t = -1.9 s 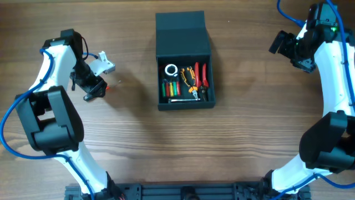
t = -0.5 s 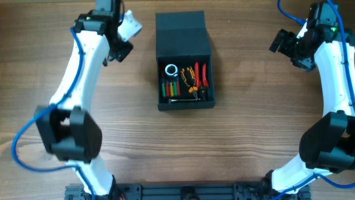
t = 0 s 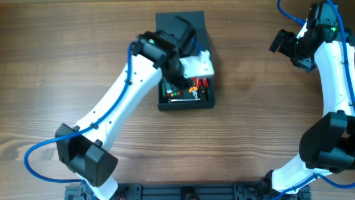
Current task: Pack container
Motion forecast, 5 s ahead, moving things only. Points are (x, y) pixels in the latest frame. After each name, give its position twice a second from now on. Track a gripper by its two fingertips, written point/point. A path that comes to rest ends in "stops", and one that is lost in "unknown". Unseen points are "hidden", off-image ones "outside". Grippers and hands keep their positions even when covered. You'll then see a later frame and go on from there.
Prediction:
black and red screwdriver: (184, 87) (185, 92) (186, 97) (186, 97) (186, 97) (186, 97) (186, 97) (186, 96) hidden hidden hidden
dark green hinged box lid: (183, 34) (183, 34) (183, 34) (183, 34) (183, 34) (183, 34) (182, 31) (184, 28) (186, 68) (186, 84) (185, 80)
robot's left gripper: (185, 82)/(185, 83) (184, 93)/(184, 96) (168, 63)/(179, 88) (125, 29)/(125, 29) (144, 39)/(144, 39) (160, 49)/(160, 49) (162, 44)/(162, 44) (161, 32)/(161, 32) (157, 36)/(157, 36) (154, 55)/(154, 55) (133, 57)/(153, 60)
robot's right gripper: (272, 48)/(296, 61) (271, 54)/(295, 68) (270, 57)/(295, 70) (254, 34)/(254, 35) (235, 49)/(235, 49) (222, 47)/(222, 47) (205, 42)/(205, 42) (212, 33)/(212, 33) (228, 29)/(228, 29) (234, 49)/(234, 49) (223, 59)/(223, 59)

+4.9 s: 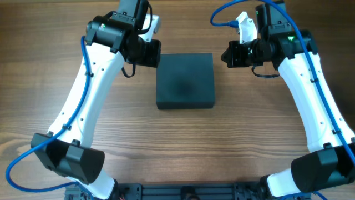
robot's left gripper: (145, 57)/(158, 59) (133, 66)/(137, 67) (163, 92)/(164, 92) (119, 66)/(131, 68) (51, 111)/(72, 108) (57, 121)/(94, 116) stops
robot's right gripper: (223, 58)/(223, 58) (222, 65)/(222, 65) (205, 87)/(205, 87) (236, 53)/(236, 53) (294, 116)/(294, 116) (268, 123)/(308, 114) (269, 123)/(308, 114) (281, 109)/(309, 121) (263, 116)/(287, 125) (253, 120)/(282, 119) (253, 120)/(282, 119)

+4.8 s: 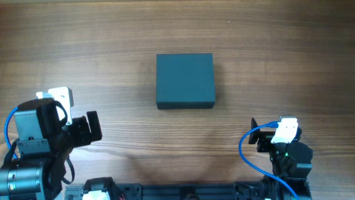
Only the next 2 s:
robot's left gripper: (57, 122)/(94, 116) (51, 102)/(90, 96) (96, 112)/(121, 109) (88, 110)/(119, 110) (88, 110)/(119, 111)

